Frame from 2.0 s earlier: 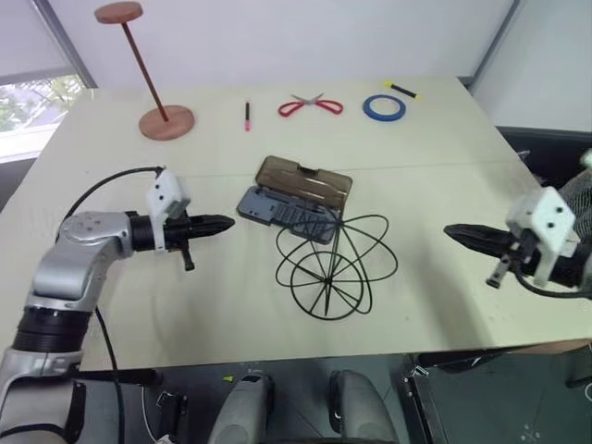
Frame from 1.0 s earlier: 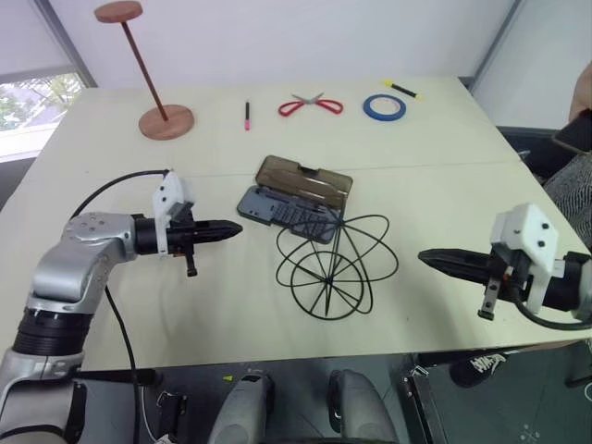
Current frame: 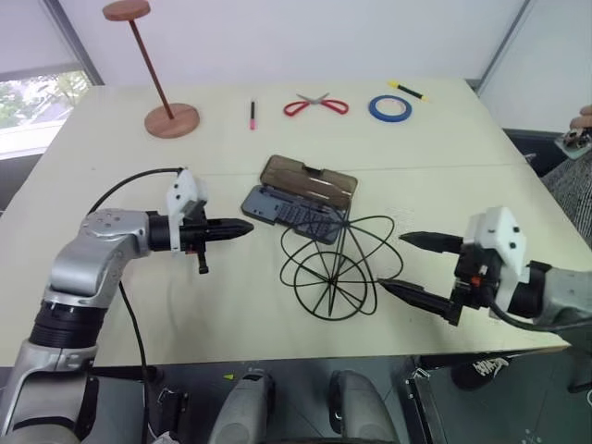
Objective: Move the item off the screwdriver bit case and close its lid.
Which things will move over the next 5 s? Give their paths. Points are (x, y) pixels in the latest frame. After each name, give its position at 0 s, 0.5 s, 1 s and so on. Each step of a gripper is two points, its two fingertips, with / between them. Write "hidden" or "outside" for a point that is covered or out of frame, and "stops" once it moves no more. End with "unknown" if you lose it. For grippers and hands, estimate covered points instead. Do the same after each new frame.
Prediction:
black wire hat stand: (339, 263) (347, 246) (382, 222) (458, 175) (510, 148) (518, 161) (526, 170) (522, 166) (527, 168) (526, 166) (524, 164)
screwdriver bit case: (300, 199) (298, 198) (297, 197) (295, 197) (291, 197) stops
left gripper: (253, 225)/(253, 228) (253, 224)/(253, 227) (255, 225)/(255, 228) (258, 228)/(258, 231) (262, 231)/(262, 234) (263, 235)/(263, 238) (265, 237)/(265, 240) (270, 236)/(270, 239) (270, 236)/(270, 239) (258, 222)/(258, 225) (246, 209)/(247, 212)
right gripper: (399, 237)/(377, 280) (388, 255)/(382, 269) (410, 232)/(410, 235) (465, 164)/(464, 167) (500, 128)/(498, 130) (513, 151)/(512, 154) (539, 176)/(536, 179) (546, 165)/(520, 170) (548, 170)/(516, 180) (462, 163)/(443, 169) (376, 156)/(370, 159)

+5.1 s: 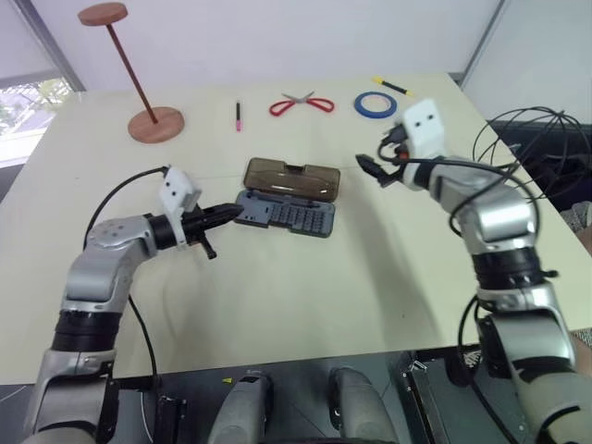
black wire hat stand: (524, 164) (517, 162) stops
screwdriver bit case: (288, 197) (283, 197) (278, 197) (277, 200) (275, 206) (278, 206) (278, 206) (276, 206) (277, 210) (288, 228) (306, 252)
left gripper: (243, 206)/(244, 209) (225, 210)/(226, 213) (213, 212)/(214, 215) (213, 212)/(214, 215) (214, 215)/(215, 218) (219, 215)/(220, 218) (220, 220)/(221, 223) (219, 220)/(220, 223) (220, 217)/(221, 220) (224, 219)/(225, 222) (235, 226)/(236, 228)
right gripper: (359, 154)/(355, 156) (334, 171)/(331, 173) (320, 179)/(317, 182) (321, 181)/(318, 185) (316, 184)/(314, 189) (310, 181)/(308, 191) (302, 170)/(300, 175) (310, 186)/(308, 195) (312, 188)/(312, 193) (320, 198)/(319, 202) (337, 217)/(337, 221)

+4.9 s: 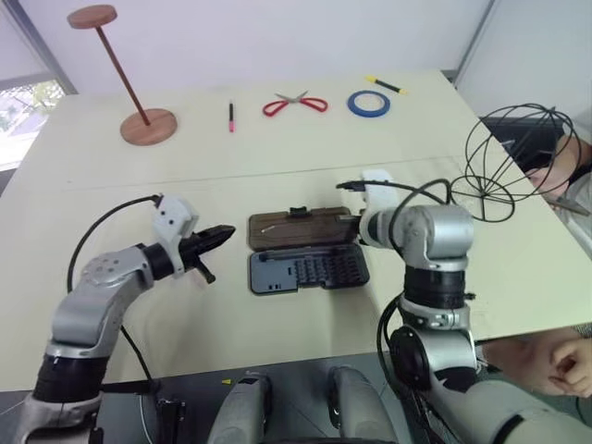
left gripper: (234, 227)/(235, 229) (241, 222)/(242, 225) (243, 222)/(244, 225) (253, 242)/(253, 245) (269, 267)/(269, 270) (275, 279)/(275, 282) stops
right gripper: (338, 216)/(338, 220) (332, 220)/(332, 223) (340, 221)/(338, 230) (329, 189)/(325, 193) (313, 176)/(309, 180) (311, 185)/(307, 189) (318, 209)/(314, 214) (320, 214)/(316, 219) (322, 212)/(320, 216) (323, 209)/(328, 222) (323, 213)/(317, 220)

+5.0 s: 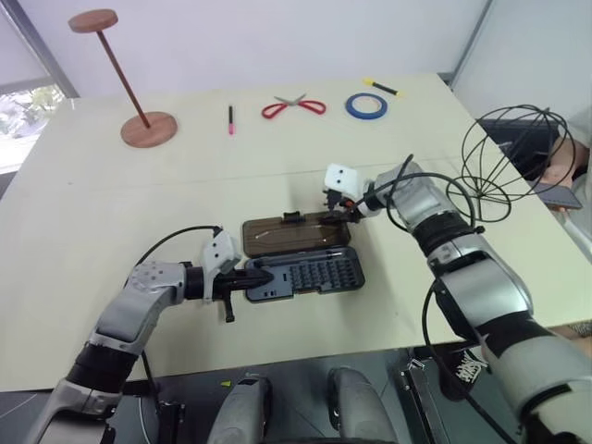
left gripper: (274, 276)/(274, 278) (274, 276)/(274, 278) (271, 275)/(271, 277) (275, 270)/(275, 273) (279, 253)/(279, 256) (283, 237)/(283, 240) (283, 233)/(283, 236) (278, 247)/(278, 250) (273, 261)/(273, 264) (273, 266)/(273, 269) (271, 268)/(271, 271)
right gripper: (323, 213)/(317, 220) (323, 214)/(318, 220) (324, 212)/(323, 216) (329, 211)/(329, 216) (328, 206)/(331, 218) (325, 202)/(331, 224) (323, 203)/(329, 230) (326, 206)/(326, 228) (328, 210)/(323, 226) (322, 215)/(315, 221) (324, 211)/(322, 215)

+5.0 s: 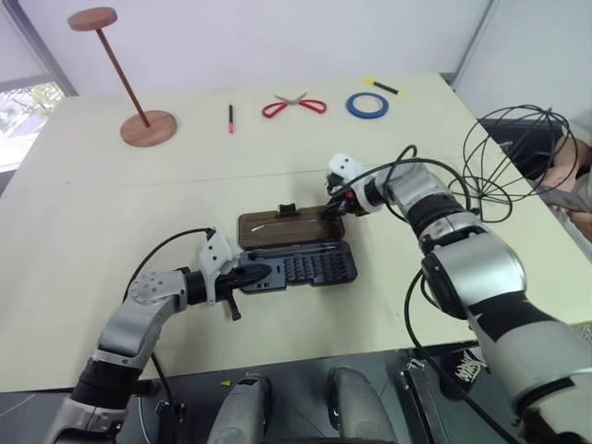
screwdriver bit case: (296, 249) (288, 248) (283, 242) (287, 242) (285, 243) (284, 243) (284, 244) (286, 245) (287, 246) (290, 254) (294, 263)
left gripper: (271, 268)/(271, 271) (270, 268)/(270, 271) (274, 268)/(274, 271) (276, 265)/(276, 267) (282, 225)/(282, 228) (226, 114)/(227, 117) (222, 193)/(223, 196) (240, 219)/(240, 222) (242, 210)/(243, 213) (248, 221)/(248, 224) (238, 222)/(238, 225)
right gripper: (324, 211)/(322, 215) (325, 208)/(323, 212) (315, 192)/(315, 196) (327, 192)/(327, 197) (325, 194)/(325, 199) (324, 194)/(324, 199) (324, 194)/(324, 199) (326, 194)/(326, 205) (343, 189)/(340, 225) (378, 178)/(369, 214) (360, 193)/(350, 222)

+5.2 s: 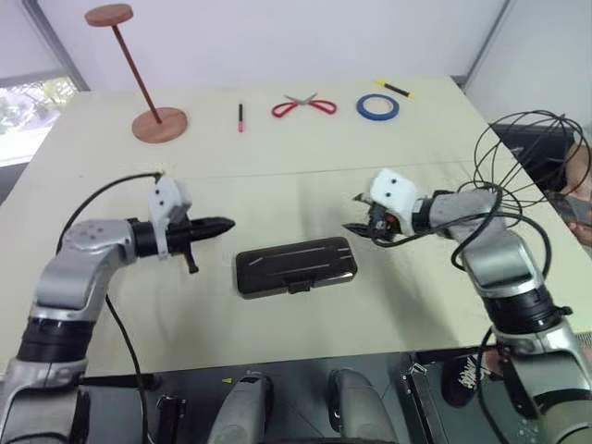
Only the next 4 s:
black wire hat stand: (524, 167) (523, 167) (519, 166) (518, 166) (516, 166) (513, 166) (512, 167) (517, 169) (519, 168)
left gripper: (234, 222)/(234, 225) (259, 214)/(258, 216) (282, 219)/(282, 222) (290, 229)/(289, 232) (297, 239)/(296, 241) (298, 239)/(297, 242) (300, 237)/(299, 240) (284, 226)/(283, 229) (230, 209)/(230, 212)
right gripper: (353, 199)/(342, 226) (310, 254)/(306, 263) (284, 295)/(283, 299) (289, 294)/(288, 298) (294, 293)/(294, 297) (288, 288)/(287, 291) (280, 284)/(279, 287) (305, 281)/(305, 285) (357, 253)/(357, 255)

